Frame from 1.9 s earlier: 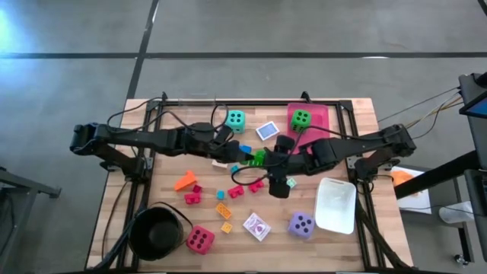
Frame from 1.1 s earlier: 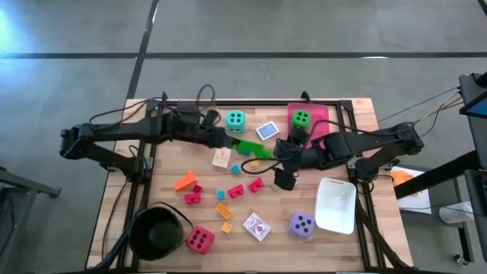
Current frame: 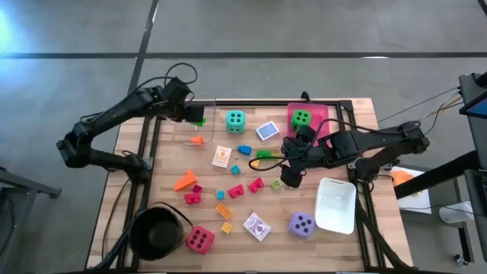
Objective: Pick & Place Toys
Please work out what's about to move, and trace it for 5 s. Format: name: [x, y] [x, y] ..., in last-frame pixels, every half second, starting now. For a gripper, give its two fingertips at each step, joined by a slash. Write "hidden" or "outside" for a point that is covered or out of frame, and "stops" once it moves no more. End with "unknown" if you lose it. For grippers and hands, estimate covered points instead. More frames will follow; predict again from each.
long green toy brick: [197, 120] [193, 121] [190, 123] [187, 126] [187, 129] stops
robot's left gripper: [189, 117]/[195, 117] [190, 118]/[196, 119] [186, 119]/[192, 120] [183, 125]/[189, 126] [184, 128]/[191, 129] [183, 131]/[192, 133] [188, 135]/[192, 136] [187, 135]/[188, 135] [194, 156]/[194, 156] [191, 160]/[198, 168] [185, 170]/[195, 182]

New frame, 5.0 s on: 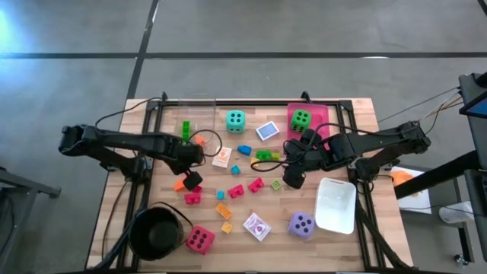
orange triangular toy block: [186, 181] [186, 181] [186, 181] [186, 181] [186, 181] [187, 176] [192, 162] [199, 123] [197, 123] [197, 130] [197, 130]
robot's left gripper: [185, 170]/[195, 182] [181, 176]/[193, 186] [179, 177]/[190, 187] [179, 177]/[189, 187] [181, 180]/[187, 184] [187, 181]/[192, 185] [193, 159]/[199, 163] [195, 126]/[201, 128] [195, 124]/[201, 127] [195, 130]/[201, 133] [194, 130]/[200, 133]

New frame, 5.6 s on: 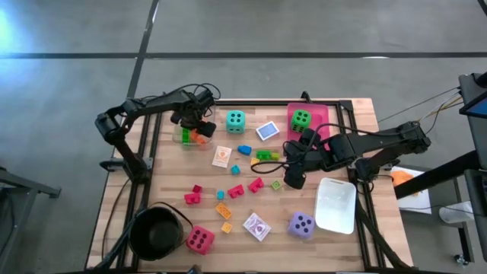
robot's left gripper: [194, 131]/[200, 133] [191, 130]/[202, 134] [190, 130]/[201, 135] [193, 131]/[205, 137] [203, 154]/[212, 164] [216, 170]/[222, 182] stops
robot's right gripper: [284, 167]/[292, 148] [284, 167]/[292, 148] [284, 167]/[292, 148] [283, 166]/[292, 148] [289, 180]/[296, 162] [290, 186]/[301, 174] [294, 202]/[302, 188] [300, 222]/[302, 206] [302, 223]/[303, 207] [303, 226]/[304, 211] [302, 229]/[304, 215]

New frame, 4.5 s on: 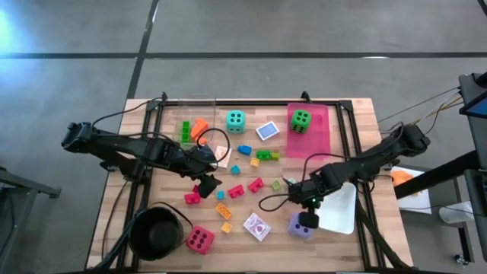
large purple die: [301, 225] [301, 226] [298, 226] [295, 226] [292, 225] [293, 205] [295, 171] [299, 146] [302, 137] stops
robot's right gripper: [303, 226]/[304, 210] [302, 229]/[304, 215] [302, 227]/[303, 221] [298, 227]/[299, 221] [294, 225]/[294, 220] [297, 203]/[298, 199] [300, 169]/[302, 166] [303, 146]/[306, 143] [304, 138]/[308, 136] stops

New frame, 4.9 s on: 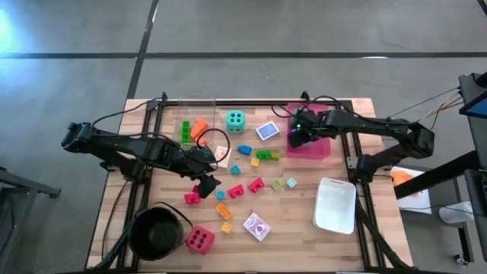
robot's left gripper: [215, 170]/[221, 183] [215, 170]/[221, 183] [215, 170]/[221, 183] [215, 170]/[221, 183] [214, 170]/[221, 183] [214, 170]/[221, 183] [214, 170]/[221, 183] [215, 169]/[220, 182] [217, 171]/[222, 185] [212, 173]/[215, 187] [206, 177]/[207, 193]
robot's right gripper: [303, 136]/[306, 135] [298, 133]/[301, 132] [297, 134]/[299, 132] [297, 136]/[299, 134] [297, 137]/[299, 134] [294, 144]/[300, 133] [293, 143]/[300, 129] [287, 170]/[293, 154] [281, 209]/[287, 192] [270, 222]/[276, 204] [255, 235]/[262, 217]

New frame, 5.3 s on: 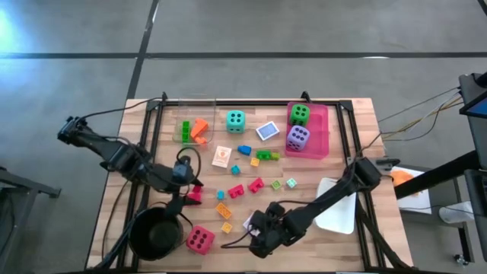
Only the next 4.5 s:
robot's right gripper: [253, 236]/[260, 220] [252, 233]/[261, 217] [248, 234]/[257, 218] [252, 233]/[261, 217] [254, 231]/[262, 218] [255, 229]/[261, 219] [257, 228]/[264, 219] [259, 227]/[265, 218] [258, 230]/[268, 216] [260, 229]/[270, 212]

